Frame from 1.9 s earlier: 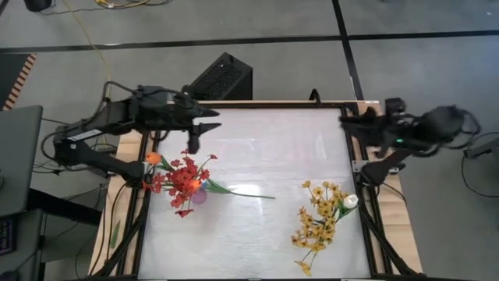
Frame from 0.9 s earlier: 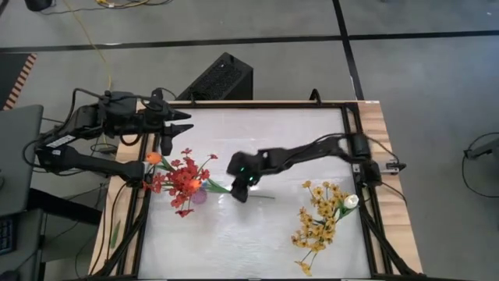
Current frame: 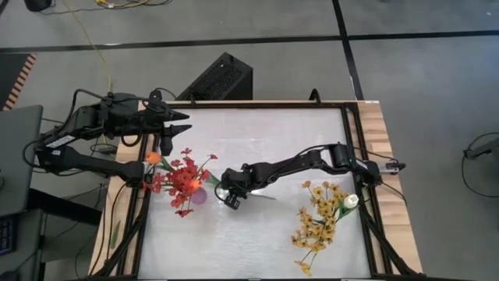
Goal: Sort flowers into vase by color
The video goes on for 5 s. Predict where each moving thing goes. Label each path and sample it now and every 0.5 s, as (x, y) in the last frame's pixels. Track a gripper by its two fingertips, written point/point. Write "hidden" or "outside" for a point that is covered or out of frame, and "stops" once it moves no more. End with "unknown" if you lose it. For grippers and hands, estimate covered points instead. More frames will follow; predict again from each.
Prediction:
white tulip with green stem: (228, 187) (249, 151) (301, 166) (340, 186) (335, 217) (339, 190) (344, 162) (299, 124) (251, 94) (228, 107) (227, 113)
robot's left gripper: (189, 118)/(191, 125) (181, 112)/(183, 119) (182, 112)/(185, 119) (191, 111)/(194, 118) (205, 116)/(208, 123) (208, 117)/(211, 124) (227, 129)/(225, 138) (265, 133)/(263, 143) (265, 132)/(262, 142) (261, 131)/(258, 140) (258, 146)/(258, 146)
robot's right gripper: (237, 193)/(237, 193) (250, 158)/(250, 158) (295, 137)/(295, 137) (340, 199)/(340, 199) (330, 235)/(330, 235) (329, 233)/(329, 232) (342, 185)/(342, 184) (305, 150)/(305, 150) (257, 118)/(257, 118) (247, 123)/(247, 122) (245, 134)/(245, 127)

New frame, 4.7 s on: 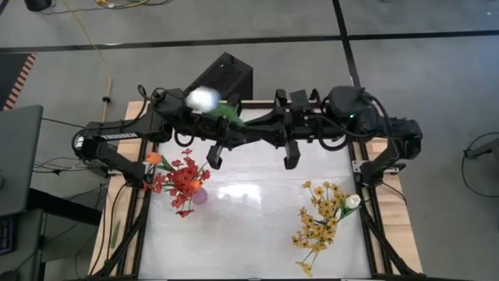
white tulip with green stem: (219, 112) (232, 114) (235, 122) (245, 135) (321, 217) (370, 243) (359, 234) (350, 227) (346, 224) (342, 221) (338, 219)
robot's left gripper: (260, 135)/(259, 137) (251, 149)/(251, 149) (249, 156)/(249, 156) (245, 160)/(244, 163) (216, 128)/(216, 135) (211, 107)/(213, 114) (211, 102)/(213, 107) (211, 102)/(213, 108) (211, 102)/(213, 107) (211, 103)/(213, 108) (211, 106)/(213, 112)
robot's right gripper: (245, 129)/(245, 125) (250, 146)/(249, 137) (238, 158)/(238, 146) (244, 159)/(244, 158) (322, 261)/(321, 260) (343, 237)/(343, 236) (336, 235)/(336, 234) (333, 230)/(333, 229) (329, 228)/(329, 227) (331, 231)/(333, 222) (351, 240)/(350, 230)

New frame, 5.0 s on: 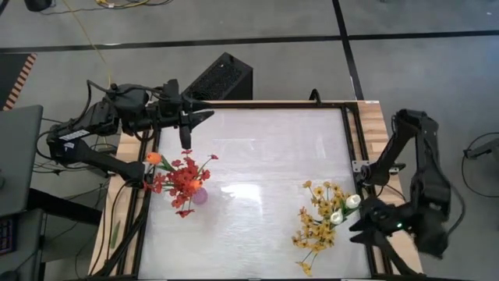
robot's left gripper: (211, 105)/(213, 111) (194, 114)/(195, 121) (185, 122)/(186, 128) (167, 107)/(170, 110) (180, 119)/(184, 121) (193, 136)/(195, 139) (193, 142)/(195, 145) stops
robot's right gripper: (349, 239)/(349, 229) (351, 191)/(343, 181) (303, 143)/(303, 143) (292, 140)/(292, 140) (289, 146)/(289, 146) (300, 152)/(300, 152) (311, 151)/(311, 151) stops

